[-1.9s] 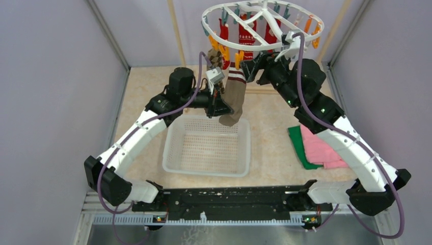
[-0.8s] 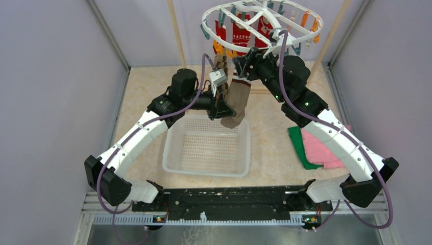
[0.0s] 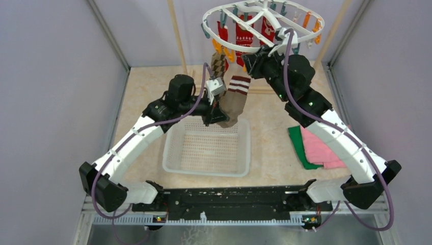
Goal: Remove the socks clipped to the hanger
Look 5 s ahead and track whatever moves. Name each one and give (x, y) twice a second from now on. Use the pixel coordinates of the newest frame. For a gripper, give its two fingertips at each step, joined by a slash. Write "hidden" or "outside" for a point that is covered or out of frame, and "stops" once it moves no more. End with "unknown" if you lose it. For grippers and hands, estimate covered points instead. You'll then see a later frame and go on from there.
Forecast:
brown sock with striped cuff: (234, 102) (219, 131) (214, 143) stops
brown argyle sock: (219, 76) (224, 83) (237, 91) (253, 92) (257, 91) (252, 95) (247, 99) (246, 99) (248, 96) stops
red sock with white pattern: (223, 46) (220, 52) (219, 58) (221, 65) (223, 68) (224, 68) (226, 68) (225, 67) stops
red Christmas character sock: (244, 39) (239, 44) (234, 47) stops
mostly plain red sock: (267, 33) (261, 36) (251, 38) (242, 38) (239, 39) (239, 40) stops
pink and teal sock: hidden hidden (271, 34) (264, 36) (259, 39) (259, 42) (259, 45) (261, 47) (261, 47) (256, 44) (255, 44)
robot's left gripper: (229, 118)/(229, 118) (208, 132)/(215, 149) (217, 97)/(228, 114) (215, 93)/(227, 108) (209, 93)/(221, 105) (218, 100)/(227, 112) (233, 103)/(238, 114) (241, 108)/(242, 109) stops
robot's right gripper: (244, 55)/(248, 54) (254, 55)/(258, 55) (270, 56)/(280, 55) (265, 85)/(286, 83) (255, 89)/(260, 88) (250, 89)/(250, 89) (242, 95)/(242, 95) (240, 97)/(241, 96) (243, 85)/(257, 81) (242, 65)/(259, 63) (249, 57)/(261, 56)

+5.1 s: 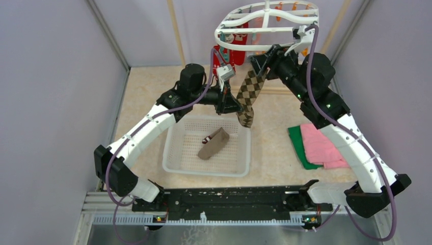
white clip hanger: (267, 25) (267, 25) (270, 26) (275, 25) (278, 25) stops
brown argyle sock: (248, 97) (249, 97) (239, 118) (230, 135) (224, 146) stops
red sock with white pattern: (222, 65) (223, 65) (227, 69) (232, 75) (236, 79) (237, 77) (236, 77) (238, 81) (248, 81) (247, 83) (251, 82)
red Christmas character sock: (233, 46) (233, 47) (230, 53) (227, 61) (228, 66) stops
mostly plain red sock: (240, 43) (241, 44) (235, 50) (226, 55) stops
pink and teal sock: (255, 44) (255, 46) (255, 50) (255, 55) (255, 58) stops
robot's left gripper: (244, 109)/(244, 109) (243, 109)/(243, 109) (225, 130)/(225, 130) (212, 131)/(218, 141) (216, 107)/(227, 122) (219, 75)/(231, 83) (231, 79)/(231, 80) (239, 88)/(239, 88) (247, 88)/(247, 88) (243, 87)/(248, 92) (228, 70)/(239, 75)
robot's right gripper: (250, 56)/(261, 55) (256, 51)/(258, 50) (267, 49)/(270, 49) (287, 54)/(298, 56) (294, 69)/(315, 72) (291, 86)/(312, 88) (285, 88)/(304, 89) (264, 108)/(281, 107) (245, 100)/(263, 95) (246, 93)/(246, 92) (251, 93)/(252, 93)

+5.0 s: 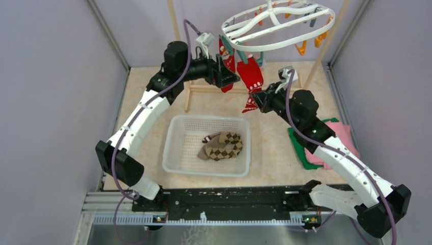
red sock with white pattern: (251, 82) (248, 87) (243, 89) (240, 87) (240, 92) (232, 117) (224, 143) stops
robot's left gripper: (229, 71)/(240, 77) (233, 54)/(242, 59) (238, 56)/(246, 59) (239, 52)/(244, 54) (241, 52)/(241, 52) (240, 50)/(240, 51) (234, 55)/(240, 57) (218, 79)/(231, 86) (221, 75)/(232, 82) (218, 62)/(223, 65) (224, 62)/(228, 66)
robot's right gripper: (251, 93)/(252, 93) (246, 98)/(247, 98) (241, 100)/(241, 100) (238, 98)/(238, 98) (239, 99)/(239, 99) (221, 134)/(221, 134) (219, 135)/(235, 127) (231, 113)/(251, 106) (248, 113)/(267, 109) stops

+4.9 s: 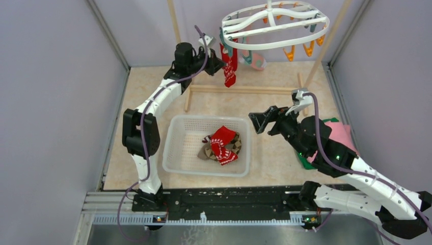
white clip hanger: (275, 25) (277, 25) (276, 26) (280, 25) (281, 23) (280, 24) (283, 20) (284, 21) (281, 22) (277, 22) (277, 22)
red Christmas character sock: (229, 65) (225, 66) (228, 71) (240, 82) (239, 85) (243, 83) (260, 86) (278, 91) (270, 96) (250, 100) (239, 100)
mostly plain red sock: (225, 58) (231, 60) (227, 58) (226, 60) (226, 62) (224, 63) (229, 76) (234, 83) (230, 80) (225, 77) (229, 82)
pink and teal sock: (252, 59) (252, 59) (252, 58) (251, 60) (250, 60) (250, 61) (246, 65) (234, 68) (227, 68) (222, 66) hidden
robot's left gripper: (226, 63)/(226, 64) (225, 62)/(228, 64) (229, 65)/(229, 65) (238, 78)/(238, 78) (241, 80)/(241, 80) (235, 77)/(245, 82) (216, 75)/(230, 81) (210, 78)/(224, 85) (220, 78)/(233, 87) (232, 77)/(243, 85) (239, 66)/(251, 75)
robot's right gripper: (250, 113)/(268, 110) (250, 113)/(268, 110) (246, 111)/(266, 107) (233, 105)/(253, 98) (227, 92)/(244, 86) (239, 87)/(240, 87) (265, 92)/(265, 92) (280, 97)/(281, 97) (267, 101)/(267, 101) (247, 108)/(247, 107) (236, 104)/(237, 104)

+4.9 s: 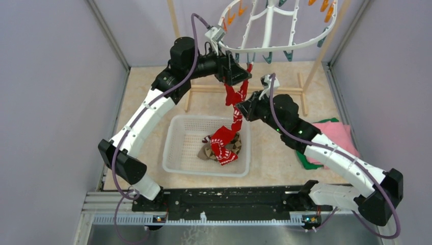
red Christmas character sock: (239, 100) (242, 100) (242, 99) (241, 98) (241, 97) (243, 98) (245, 99) (246, 100) (246, 100) (240, 106) (226, 122)
mostly plain red sock: (229, 83) (223, 77) (225, 77) (226, 78) (227, 79) (227, 78) (226, 77) (227, 77) (227, 78) (228, 80) (233, 83)
robot's left gripper: (239, 66)/(251, 74) (231, 85)/(242, 93) (230, 107)/(235, 112) (233, 103)/(236, 107) (234, 103)/(234, 103) (239, 103)/(239, 103) (240, 103)/(240, 103) (240, 104)/(240, 104) (241, 103)/(241, 103) (239, 104)/(239, 104) (222, 124)/(222, 124)
robot's right gripper: (237, 104)/(237, 104) (239, 105)/(240, 105) (236, 107)/(237, 107) (236, 108)/(237, 107) (235, 109)/(237, 109) (243, 77)/(261, 76) (241, 64)/(259, 64) (243, 60)/(259, 60) (243, 57)/(253, 57) (248, 54)/(251, 54) (256, 53)/(259, 54)

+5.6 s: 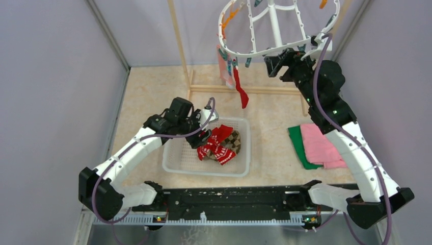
mostly plain red sock: (240, 87) (225, 84) (227, 81) (224, 81) (229, 88) (245, 92) (244, 96) (237, 98) (238, 97) (241, 97) (244, 96)
robot's left gripper: (201, 131)/(206, 143) (197, 106)/(208, 122) (185, 88)/(198, 100) (182, 88)/(195, 99) (184, 89)/(197, 100) (191, 90)/(202, 102) (215, 90)/(222, 104) (226, 86)/(230, 99) (231, 96)/(231, 96) (234, 96)/(234, 96) (236, 98)/(236, 98)
robot's right gripper: (266, 57)/(285, 58) (246, 88)/(266, 84) (213, 89)/(231, 84) (221, 67)/(222, 67) (226, 75)/(226, 75) (252, 75)/(253, 75) (236, 88)/(236, 88) (231, 89)/(232, 89) (230, 88)/(238, 86) (235, 67)/(248, 66) (235, 65)/(245, 64)

